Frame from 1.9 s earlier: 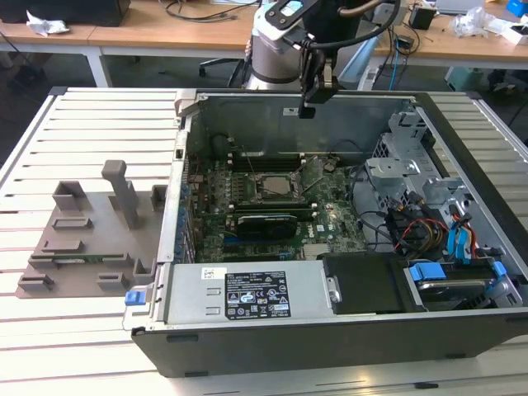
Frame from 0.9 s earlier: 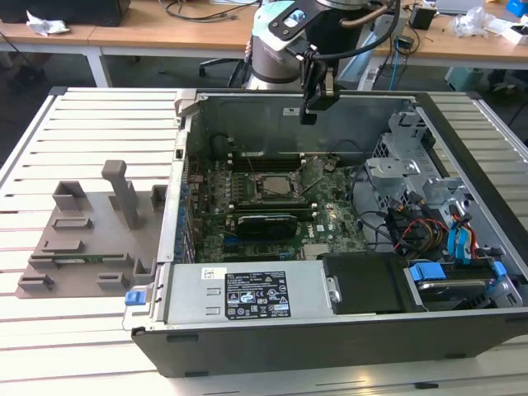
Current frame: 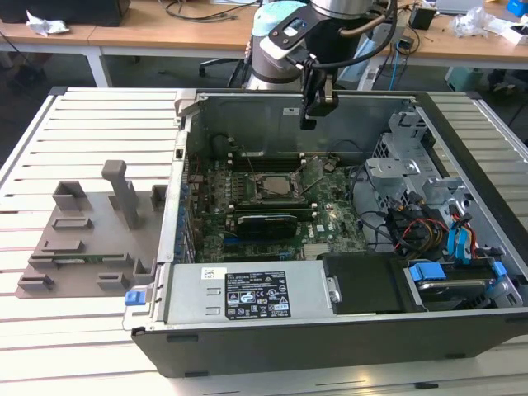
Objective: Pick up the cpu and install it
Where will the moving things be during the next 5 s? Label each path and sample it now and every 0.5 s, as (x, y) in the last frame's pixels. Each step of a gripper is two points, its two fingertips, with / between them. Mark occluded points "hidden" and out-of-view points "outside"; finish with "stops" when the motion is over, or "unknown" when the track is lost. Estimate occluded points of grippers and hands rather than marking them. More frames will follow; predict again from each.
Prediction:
gripper: (306, 129)/(306, 129) (306, 132)/(306, 132) (305, 134)/(305, 134) (305, 136)/(305, 136) (305, 138)/(305, 137) (305, 139)/(305, 139) (305, 141)/(305, 141) (305, 143)/(305, 143) (305, 145)/(305, 145) (306, 148)/(305, 148) (311, 149)/(311, 149)

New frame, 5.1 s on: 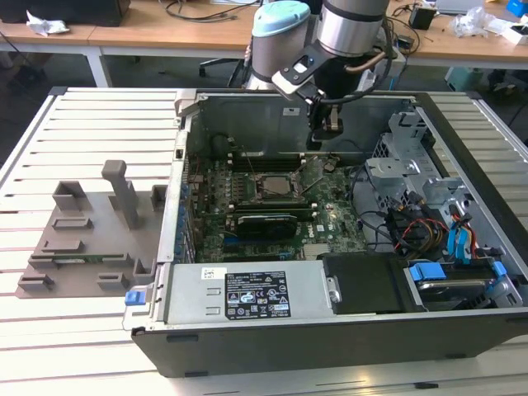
gripper: (312, 149)/(312, 149) (312, 150)/(312, 150) (315, 151)/(315, 151) (317, 153)/(317, 152) (319, 154)/(318, 154) (319, 155)/(319, 155) (320, 158)/(320, 157) (321, 159)/(321, 159) (325, 160)/(325, 160) (329, 161)/(329, 161) (329, 163)/(329, 163)

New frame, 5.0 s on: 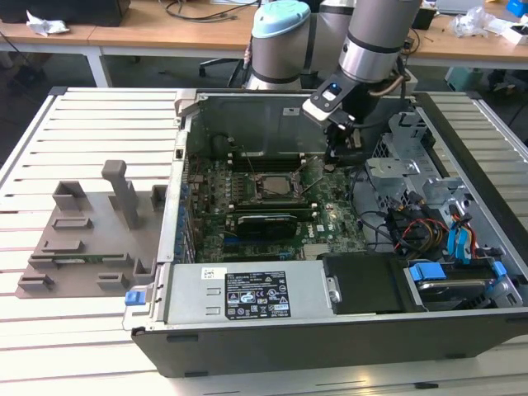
gripper: (329, 163)/(329, 163) (326, 168)/(326, 168) (323, 168)/(323, 168) (321, 168)/(320, 168) (319, 168)/(319, 168) (317, 168)/(317, 168) (316, 168)/(316, 168) (315, 168)/(315, 168) stops

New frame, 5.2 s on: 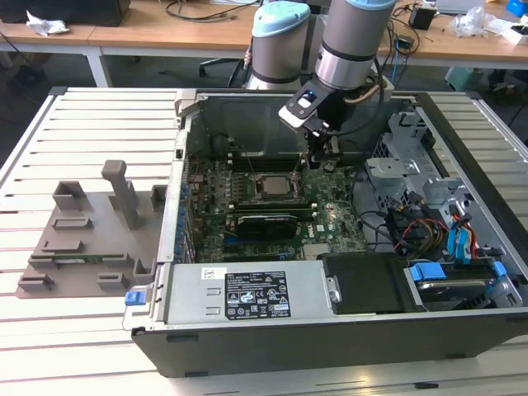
metal CPU socket load plate: (299, 172) (297, 171) (296, 171) (295, 171) (285, 178) (276, 185) stops
gripper: (311, 168)/(311, 168) (309, 168)/(309, 168) (307, 168)/(306, 168) (305, 168)/(305, 168) (303, 169)/(303, 168) (302, 170)/(302, 169) (300, 171)/(300, 171) (294, 172)/(294, 172) (288, 172)/(288, 172) (283, 172)/(282, 172) (277, 172)/(277, 172)

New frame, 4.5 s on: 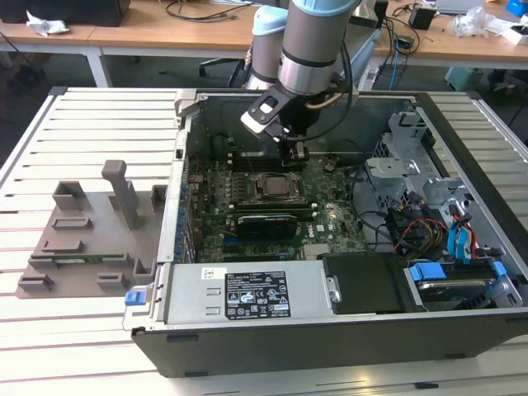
gripper: (283, 172)/(282, 172) (277, 172)/(277, 172) (270, 173)/(270, 172) (264, 173)/(264, 173) (261, 174)/(261, 174) (262, 179)/(262, 179) (262, 182)/(262, 182) (264, 183)/(264, 183) (270, 182)/(270, 182) (271, 180)/(271, 180) (272, 178)/(272, 177)

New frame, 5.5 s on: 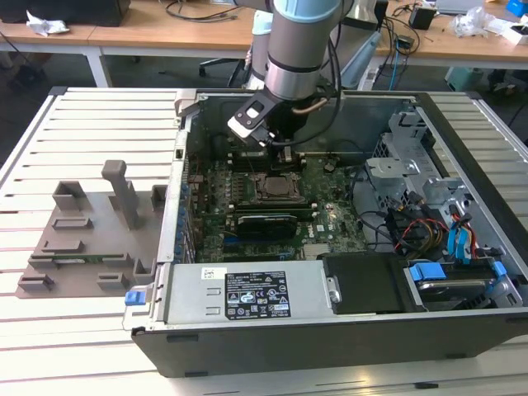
gripper: (272, 176)/(272, 175) (273, 174)/(272, 174) (273, 172)/(273, 172) (274, 164)/(274, 164) stops

